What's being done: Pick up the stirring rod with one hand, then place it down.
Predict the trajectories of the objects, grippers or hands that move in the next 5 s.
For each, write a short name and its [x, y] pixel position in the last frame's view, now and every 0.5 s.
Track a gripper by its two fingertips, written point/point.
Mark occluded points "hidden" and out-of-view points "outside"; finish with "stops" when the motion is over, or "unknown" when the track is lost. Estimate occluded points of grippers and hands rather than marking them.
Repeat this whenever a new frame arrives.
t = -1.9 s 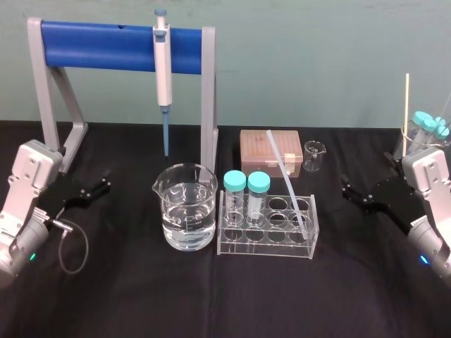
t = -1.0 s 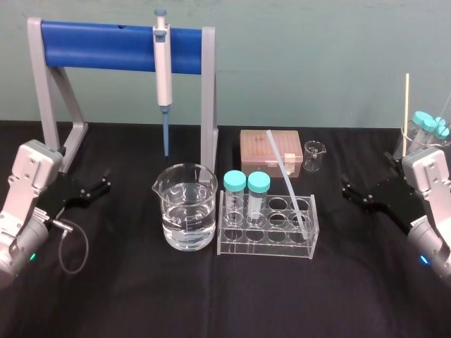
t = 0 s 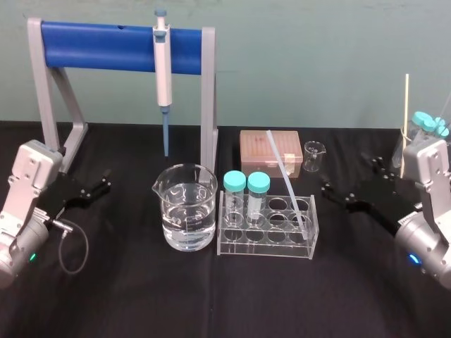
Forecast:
translucent white stirring rod: [288, 184] [288, 184] [288, 184] [288, 184] [288, 184] [289, 184] [291, 182] [294, 176] [298, 167] [304, 149] [326, 104]
robot's right gripper: [318, 175]/[355, 156] [292, 166]/[327, 146] [269, 156]/[303, 139] [258, 155]/[291, 139] [257, 154]/[291, 138] [263, 151]/[285, 141] [272, 148]/[279, 145] [275, 148]/[278, 146] [284, 133]/[288, 132] [297, 109]/[300, 108] [322, 62]/[325, 61]

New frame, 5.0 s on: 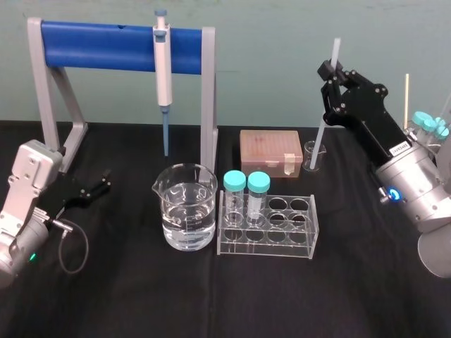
translucent white stirring rod: [326, 104] [328, 104] [327, 107] [326, 108] [327, 108] [327, 108] [327, 110] [326, 111] [319, 123] [310, 142] [304, 148]
robot's right gripper: [322, 62]/[325, 61] [324, 63]/[328, 61] [322, 67]/[325, 66] [321, 68]/[325, 66] [322, 68]/[326, 66] [322, 67]/[326, 66] [322, 68]/[326, 67] [321, 70]/[325, 69] [311, 83]/[315, 82] [301, 104]/[304, 103] [294, 115]/[297, 113]

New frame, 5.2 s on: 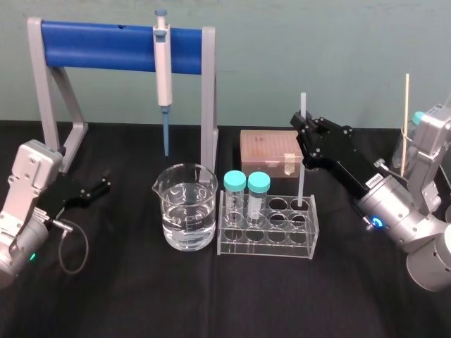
translucent white stirring rod: [302, 149] [299, 156] [297, 168] [297, 178] [298, 180] [290, 181] [287, 185] stops
robot's right gripper: [293, 114]/[296, 112] [289, 121]/[292, 119] [286, 134]/[289, 132] [286, 145]/[289, 143] [287, 145]/[290, 144] [278, 147]/[294, 138] [270, 151]/[301, 135] [285, 135]/[321, 122] [314, 152]/[352, 146] [313, 165]/[351, 159] [313, 164]/[351, 158]

